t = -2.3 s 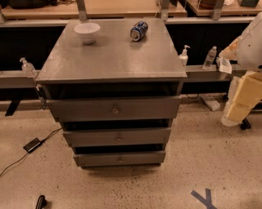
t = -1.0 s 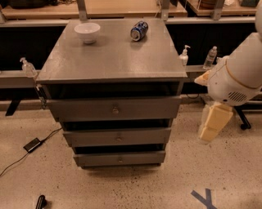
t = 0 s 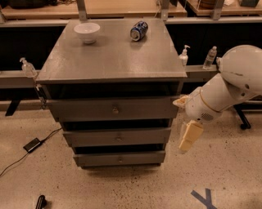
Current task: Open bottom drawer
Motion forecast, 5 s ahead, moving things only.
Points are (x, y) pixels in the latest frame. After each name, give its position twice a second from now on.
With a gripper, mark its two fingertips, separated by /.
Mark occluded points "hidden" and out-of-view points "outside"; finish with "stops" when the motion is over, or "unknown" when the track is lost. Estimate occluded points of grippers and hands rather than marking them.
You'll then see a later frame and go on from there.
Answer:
robot gripper with yellow fingers: (174, 102)/(181, 152) (173, 104)/(180, 153) (169, 111)/(176, 156) (165, 118)/(171, 161) (160, 126)/(165, 165) (155, 133)/(159, 170) (150, 142)/(154, 176) (148, 144)/(152, 177) (147, 146)/(151, 179) (143, 148)/(147, 181) (138, 151)/(143, 182)

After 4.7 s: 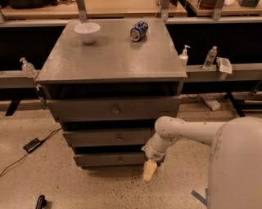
robot gripper with yellow fingers: (142, 149)/(146, 182) (136, 153)/(142, 183) (132, 156)/(138, 185) (132, 154)/(138, 184) (132, 153)/(138, 183) (132, 152)/(137, 182) (131, 152)/(135, 182) (130, 151)/(134, 182) (130, 150)/(133, 179) (131, 150)/(132, 175) (131, 150)/(131, 171)

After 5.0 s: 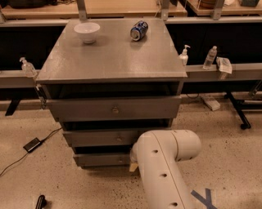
robot gripper with yellow fingers: (131, 150)/(131, 171) (131, 155)/(131, 163) (131, 157)/(130, 162) (130, 158)/(130, 163) (129, 161)/(129, 165) stops

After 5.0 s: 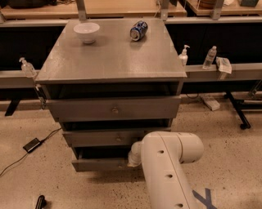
robot gripper with yellow fingers: (129, 161)/(129, 165) (129, 161)/(129, 165) (129, 158)/(129, 169) (128, 155)/(129, 172) (128, 155)/(129, 173) (128, 155)/(129, 174) (128, 157)/(127, 170) (128, 162)/(127, 169) stops

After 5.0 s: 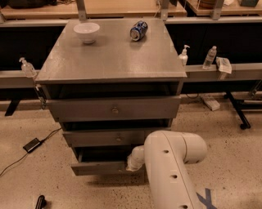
robot gripper with yellow fingers: (129, 163)/(127, 169) (129, 163)/(127, 169) (129, 163)/(127, 169) (129, 159)/(129, 175) (129, 155)/(130, 180) (130, 153)/(131, 182) (133, 153)/(133, 179) (134, 157)/(133, 172) (134, 161)/(133, 171) (134, 166)/(133, 174) (133, 168)/(133, 176)

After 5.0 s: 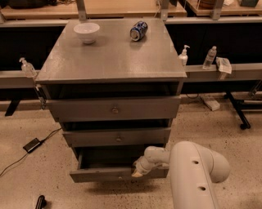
robot gripper with yellow fingers: (133, 168)/(133, 176) (133, 169)/(132, 177) (133, 169)/(132, 177) (133, 169)/(132, 177) (133, 169)/(132, 177) (133, 169)/(132, 177) (133, 169)/(132, 177) (133, 169)/(132, 177) (133, 168)/(132, 178) (133, 166)/(133, 181) (133, 161)/(135, 191)

